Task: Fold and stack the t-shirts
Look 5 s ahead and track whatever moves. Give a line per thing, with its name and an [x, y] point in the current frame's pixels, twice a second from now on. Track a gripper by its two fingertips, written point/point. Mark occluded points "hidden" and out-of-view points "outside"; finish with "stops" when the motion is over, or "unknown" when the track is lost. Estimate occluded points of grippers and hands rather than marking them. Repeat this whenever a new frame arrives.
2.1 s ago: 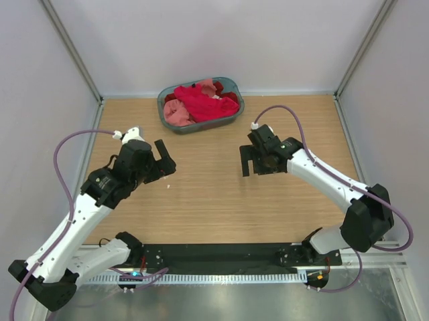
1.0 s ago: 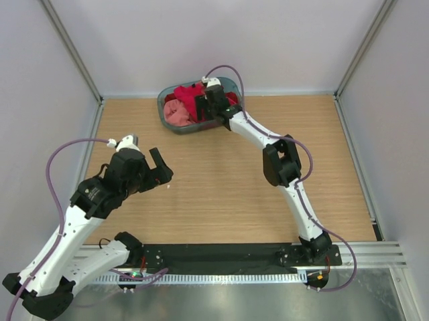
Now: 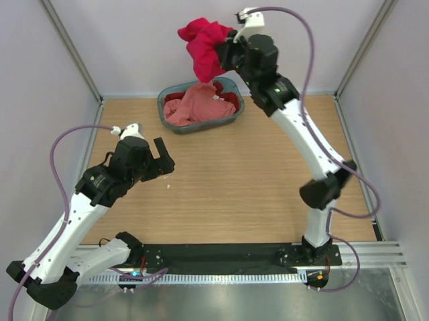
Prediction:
bright red t-shirt: [205, 48] [206, 188] [206, 198] [206, 199] [206, 198] [235, 156] [211, 174] [197, 191] stops
robot's left gripper: [148, 169]/[173, 161] [144, 163]/[169, 155] [168, 182]/[191, 176] [181, 189]/[197, 186] [195, 187]/[196, 187] [228, 132]/[228, 132] [155, 174]/[155, 174] [145, 180]/[150, 178] [174, 173]/[193, 170] [210, 178]/[228, 180] [218, 185]/[223, 186]
robot's right gripper: [216, 48]/[217, 48] [212, 153]/[228, 148] [232, 176]/[247, 174] [239, 185]/[249, 185] [243, 185]/[243, 185] [270, 137]/[270, 137] [224, 182]/[232, 180] [253, 170]/[265, 173] [243, 191]/[255, 193] [241, 208]/[252, 211] [236, 205]/[243, 208]

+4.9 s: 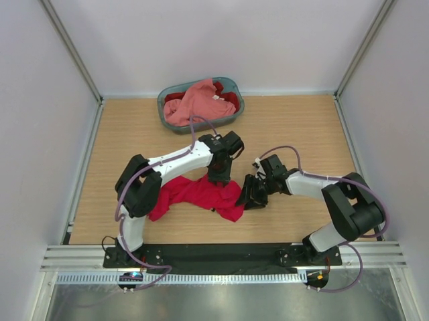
bright red t-shirt: [195, 194] [196, 192] [226, 157] [213, 156] [199, 170] [198, 168] [207, 152] [224, 170] [233, 183] stops
robot's left gripper: [218, 185]/[224, 186] [220, 179]/[220, 179] [203, 121]/[203, 121] [157, 101]/[157, 101] [133, 104]/[133, 104] [152, 119]/[152, 119] [171, 89]/[172, 89] [228, 158]/[244, 163] [190, 178]/[205, 179] [184, 213]/[202, 212] [192, 219]/[208, 217]
robot's right gripper: [236, 205]/[244, 208] [246, 197]/[246, 197] [263, 143]/[263, 143] [271, 138]/[271, 138] [269, 148]/[269, 148] [263, 164]/[263, 164] [267, 119]/[267, 119] [302, 168]/[313, 172] [256, 178]/[268, 181] [242, 204]/[255, 202] [245, 209]/[255, 205]

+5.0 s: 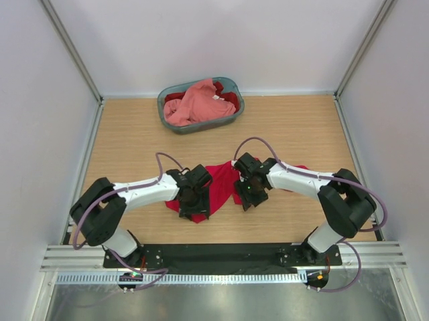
bright red t-shirt: [233, 183] [233, 183] [237, 174] [225, 152] [230, 137] [234, 161] [235, 167] stops
robot's left gripper: [192, 219]/[208, 217] [197, 215]/[197, 215] [172, 160]/[172, 160] [144, 115]/[144, 115] [171, 152]/[171, 152] [195, 200]/[197, 201] [183, 195]/[200, 196] [190, 197]/[199, 198] [195, 178]/[209, 181] [198, 202]/[202, 202] [203, 201]/[207, 202]
robot's right gripper: [246, 209]/[255, 205] [251, 197]/[251, 197] [263, 139]/[263, 139] [281, 60]/[281, 60] [313, 105]/[313, 105] [308, 167]/[308, 167] [306, 165]/[306, 165] [301, 164]/[301, 164] [299, 164]/[299, 164] stops

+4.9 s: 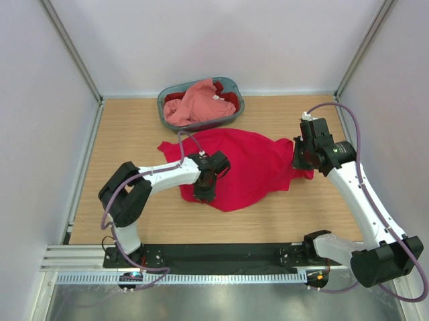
bright red t-shirt: [235, 167] [235, 167] [235, 166] [235, 164] [233, 160] [231, 154] [215, 139] [236, 140] [247, 173] [236, 130] [262, 161]
robot's left gripper: [203, 201]/[208, 201] [201, 200]/[205, 201] [199, 199]/[199, 199] [185, 185]/[185, 185] [159, 171]/[159, 171] [138, 155]/[138, 155] [103, 121]/[103, 121] [88, 124]/[88, 124] [137, 119]/[137, 119] [130, 110]/[131, 110] [99, 127]/[100, 127]
robot's right gripper: [295, 164]/[295, 164] [295, 164]/[295, 164] [295, 164]/[295, 164] [292, 157]/[292, 157] [298, 143]/[298, 143] [311, 122]/[311, 122] [328, 69]/[328, 69] [407, 75]/[407, 75] [349, 73]/[349, 73] [360, 68]/[360, 68] [390, 103]/[390, 103]

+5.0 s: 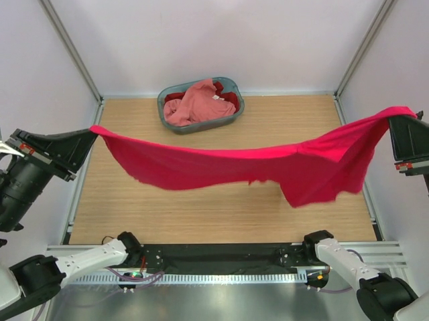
bright red t-shirt: [263, 162] [240, 211] [219, 186] [236, 168] [254, 150] [233, 196] [219, 222] [221, 208] [223, 195] [223, 192] [223, 184]
robot's left gripper: [99, 127]/[99, 127] [155, 138]/[155, 138] [140, 141]/[140, 141] [120, 102]/[121, 102] [45, 126]/[45, 126] [98, 123]/[98, 123] [150, 145]/[150, 145] [144, 132]/[145, 132] [148, 135]/[148, 135] [145, 136]/[145, 136] [142, 131]/[142, 131]
robot's right gripper: [389, 104]/[389, 104] [307, 105]/[307, 105] [281, 120]/[281, 120] [314, 72]/[314, 72] [414, 107]/[414, 107] [326, 107]/[326, 107] [282, 143]/[282, 143] [275, 127]/[275, 127] [289, 122]/[289, 122] [284, 123]/[284, 123] [285, 119]/[285, 119]

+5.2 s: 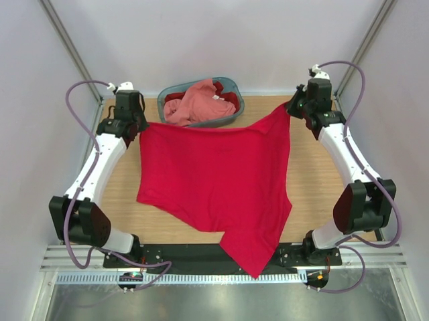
bright red t-shirt: [223, 181] [223, 162] [223, 94] [245, 116] [223, 196] [226, 197] [220, 186] [219, 184] [218, 188] [217, 194] [217, 195]
robot's left gripper: [139, 124]/[140, 124] [135, 110]/[135, 110] [105, 60]/[105, 60] [28, 94]/[28, 94] [61, 87]/[61, 87] [142, 136]/[142, 136] [142, 128]/[142, 127] [143, 130]/[143, 130] [140, 137]/[140, 137] [140, 148]/[140, 148] [142, 155]/[142, 155]
robot's right gripper: [288, 106]/[288, 106] [293, 88]/[293, 88] [337, 23]/[337, 23] outside [388, 60]/[388, 60] [294, 128]/[294, 128] [280, 122]/[280, 122] [284, 125]/[284, 125] [285, 152]/[285, 152] [285, 176]/[285, 176] [285, 183]/[285, 183]

